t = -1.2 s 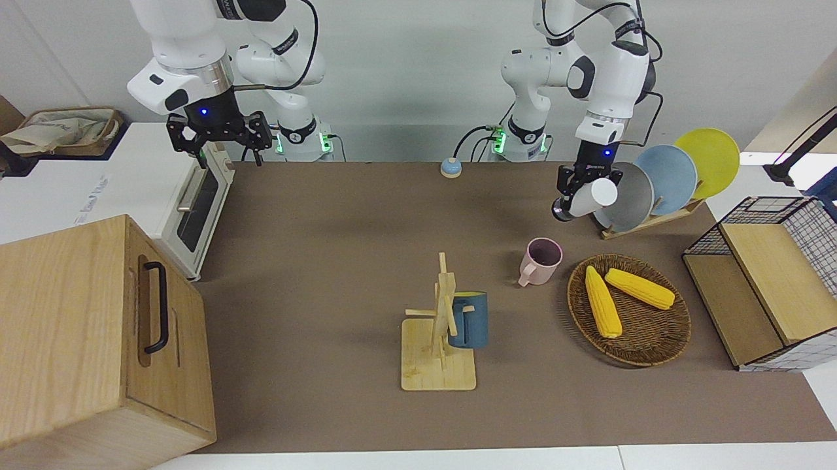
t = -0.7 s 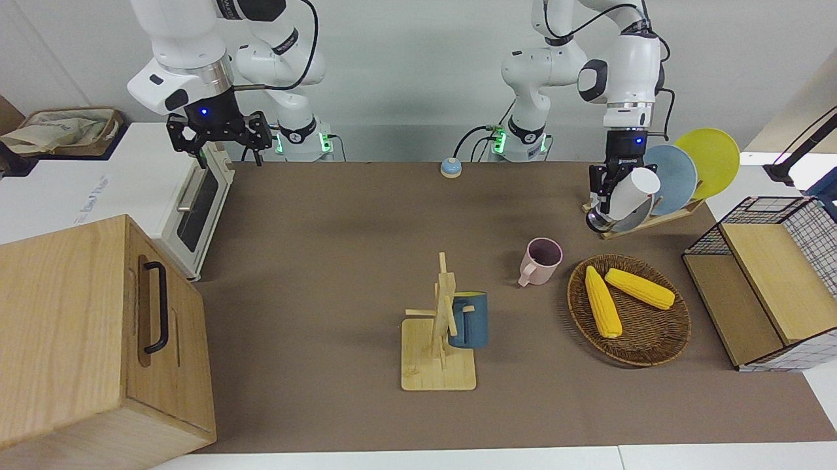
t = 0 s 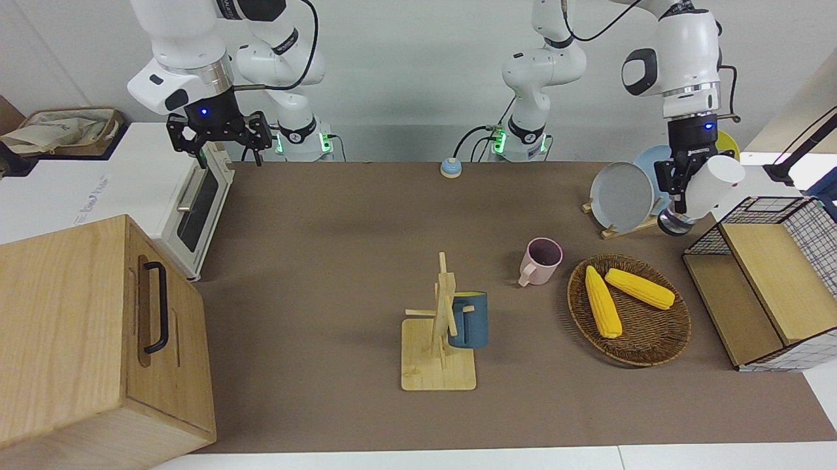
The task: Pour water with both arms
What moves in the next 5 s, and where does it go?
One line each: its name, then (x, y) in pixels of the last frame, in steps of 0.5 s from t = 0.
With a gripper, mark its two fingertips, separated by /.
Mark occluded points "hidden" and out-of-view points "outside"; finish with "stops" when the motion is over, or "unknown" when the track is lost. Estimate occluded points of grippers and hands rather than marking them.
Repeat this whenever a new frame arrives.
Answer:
white pot with metal lid: (705, 193) (771, 212) (820, 224) (818, 237) (814, 244) stops
right gripper: (680, 210)/(701, 202) (754, 227)/(770, 215) (809, 234)/(821, 222) (806, 246)/(819, 234) (801, 253)/(815, 242) (800, 255)/(815, 243) (791, 245)/(825, 231) (784, 222)/(829, 214) (780, 188)/(815, 176) (752, 172)/(790, 175) (692, 171)/(734, 178)

